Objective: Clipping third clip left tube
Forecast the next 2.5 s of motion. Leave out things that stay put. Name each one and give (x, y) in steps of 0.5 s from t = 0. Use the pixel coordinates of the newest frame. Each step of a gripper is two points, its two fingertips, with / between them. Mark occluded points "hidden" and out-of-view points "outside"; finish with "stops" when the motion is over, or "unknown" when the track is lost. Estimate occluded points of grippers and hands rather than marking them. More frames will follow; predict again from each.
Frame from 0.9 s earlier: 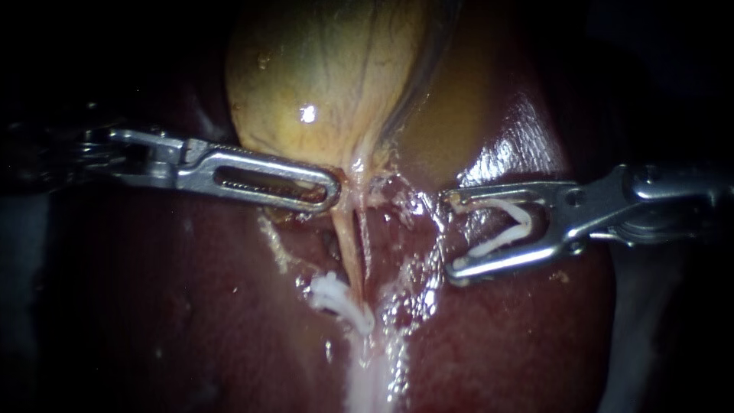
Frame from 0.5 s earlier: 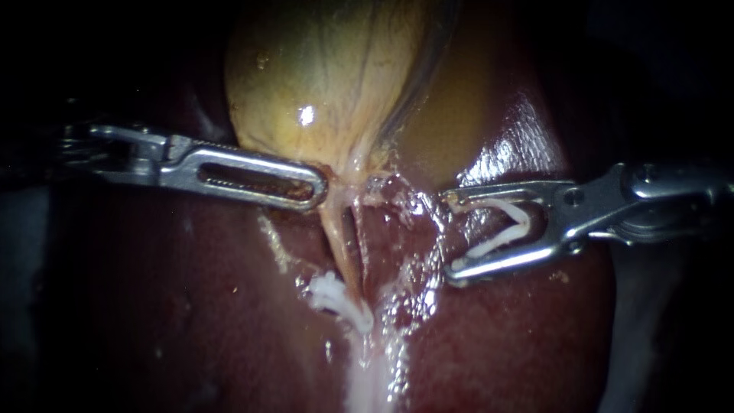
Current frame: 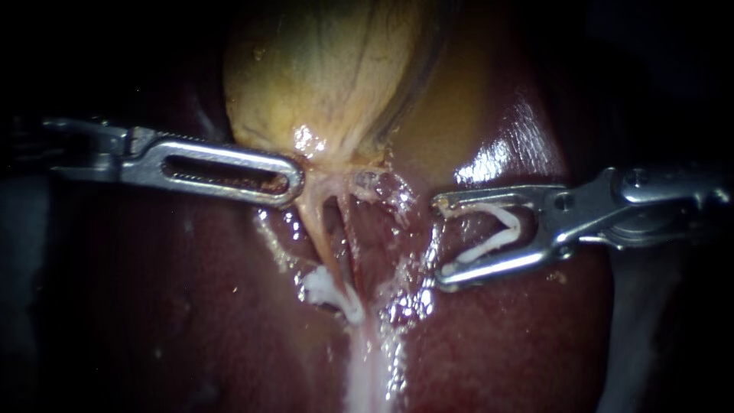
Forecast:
white surgical clip: (484, 235) (407, 255) (360, 256) (312, 258) (306, 246) (307, 238)
right gripper: (435, 203)/(439, 280) (360, 223)/(356, 297) (318, 227)/(308, 298) (276, 232)/(261, 299) (267, 224)/(254, 281) (267, 220)/(255, 269)

